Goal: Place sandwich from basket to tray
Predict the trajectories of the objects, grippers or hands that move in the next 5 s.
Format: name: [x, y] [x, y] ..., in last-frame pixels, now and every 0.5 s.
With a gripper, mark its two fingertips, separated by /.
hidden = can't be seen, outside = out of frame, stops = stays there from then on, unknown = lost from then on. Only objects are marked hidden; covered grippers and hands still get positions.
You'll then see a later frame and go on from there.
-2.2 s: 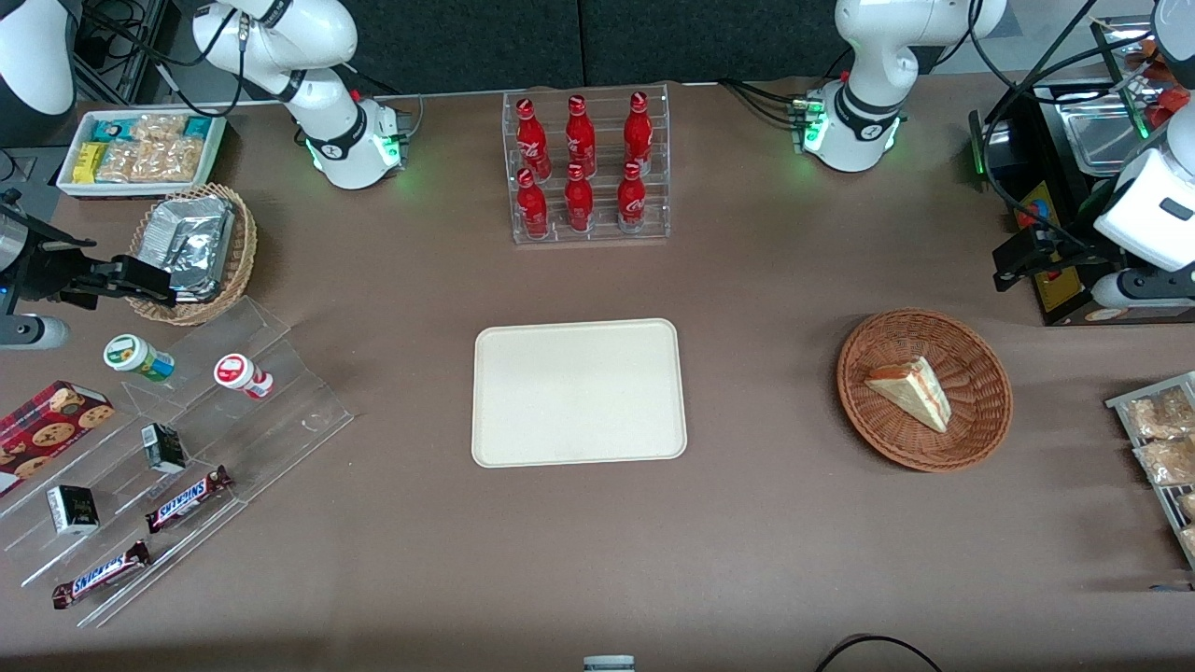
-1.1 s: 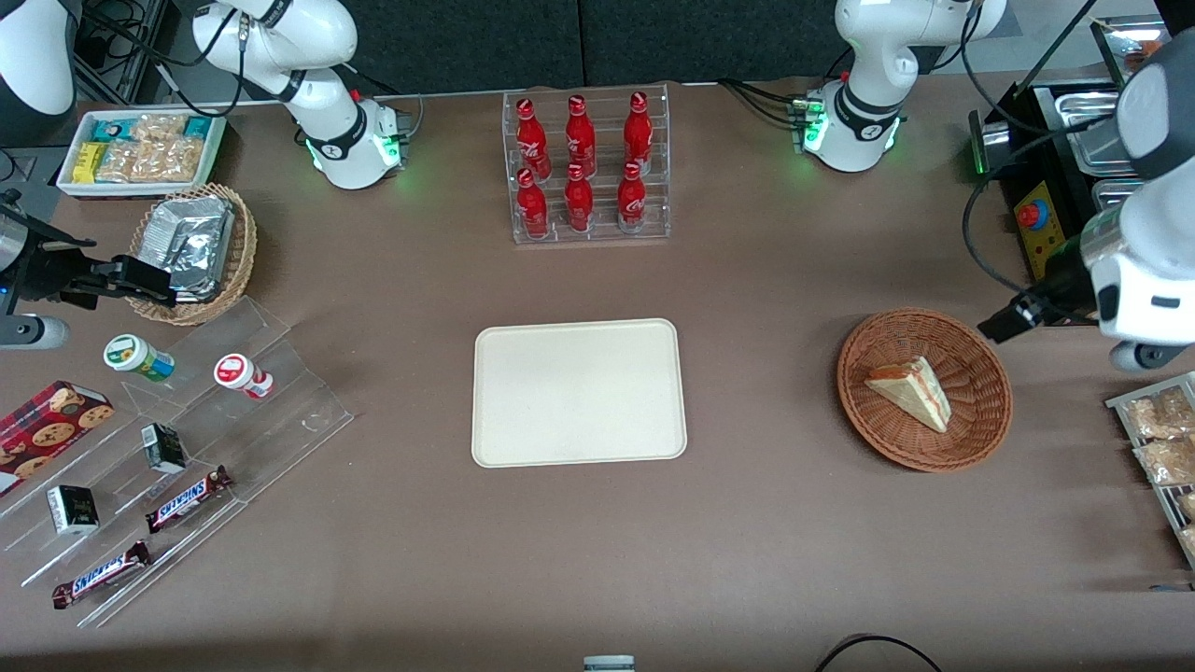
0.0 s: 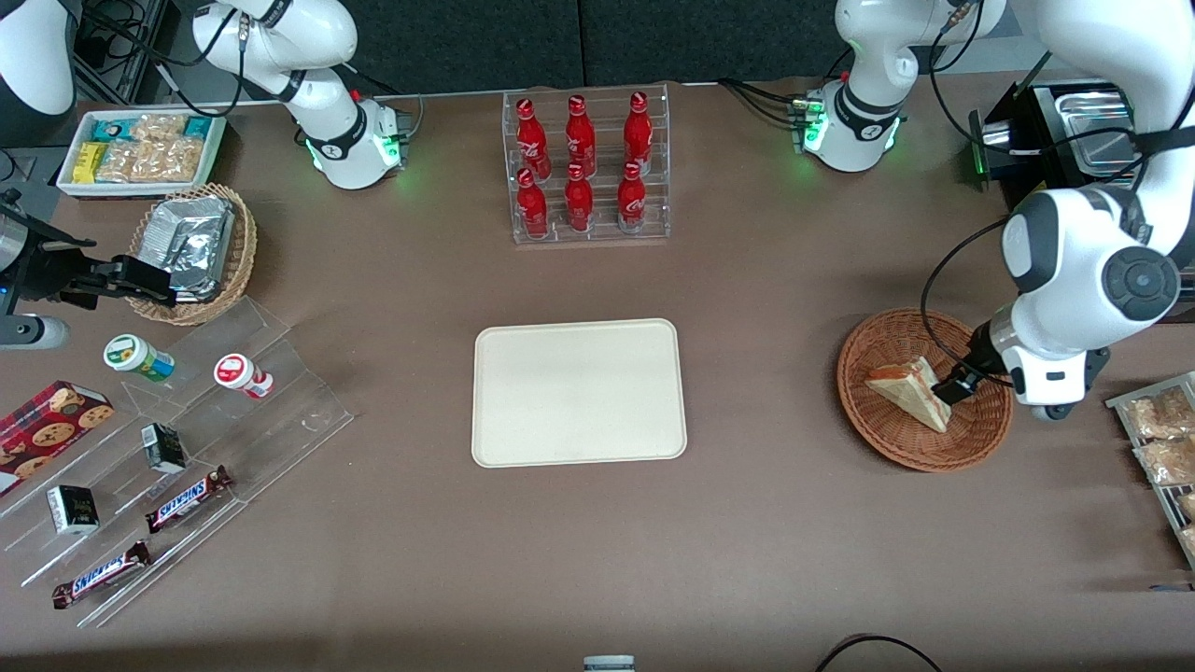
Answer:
triangular sandwich: [911, 392] [911, 392] [911, 392] [911, 392] [915, 390] [908, 381] [821, 377] [737, 378] [653, 384] [607, 390] [589, 394]
gripper: [938, 391]/[970, 350] [921, 399]/[952, 359] [908, 403]/[938, 365] [896, 401]/[925, 365] [908, 394]/[918, 382] [907, 380]/[915, 371] [809, 369]/[816, 363] [696, 346]/[705, 342] [638, 358]/[647, 356] [591, 369]/[600, 368] [587, 380]/[596, 381]

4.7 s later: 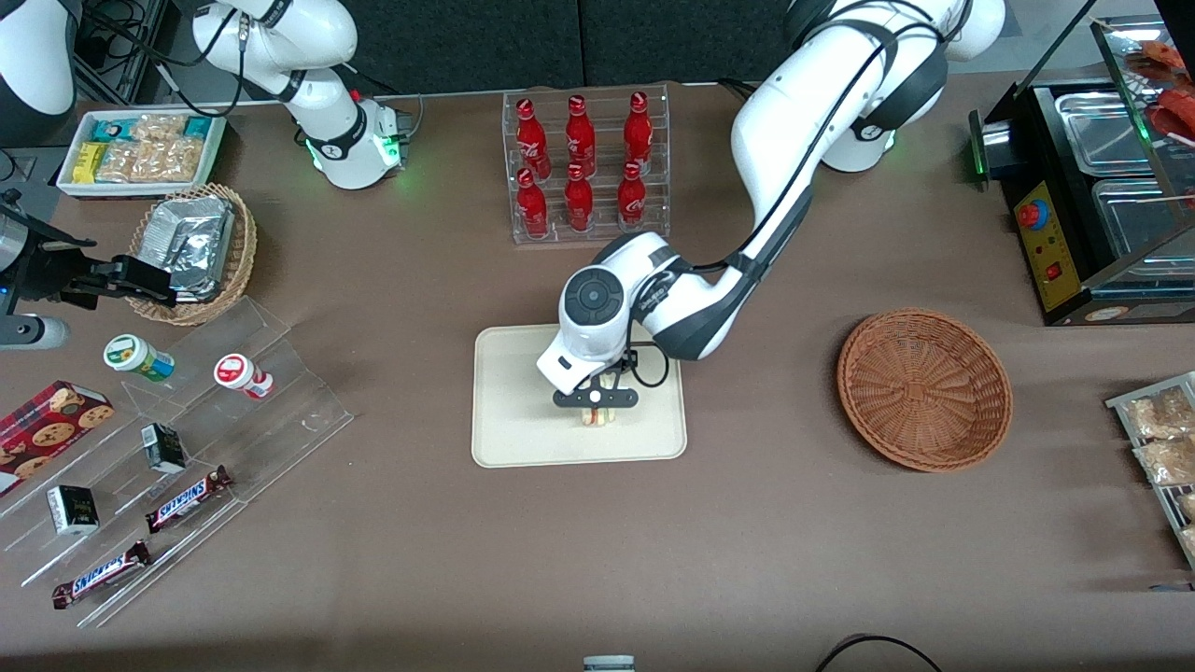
gripper: [592, 374]/[600, 374] [582, 380]/[593, 381] [564, 388]/[604, 390] [609, 398]/[665, 393] [698, 395]/[757, 392] [819, 364]/[880, 365] [938, 327]/[1005, 325] [982, 303]/[1055, 298] [1012, 297]/[1087, 291] [1007, 298]/[1082, 292] [1011, 286]/[1087, 279]

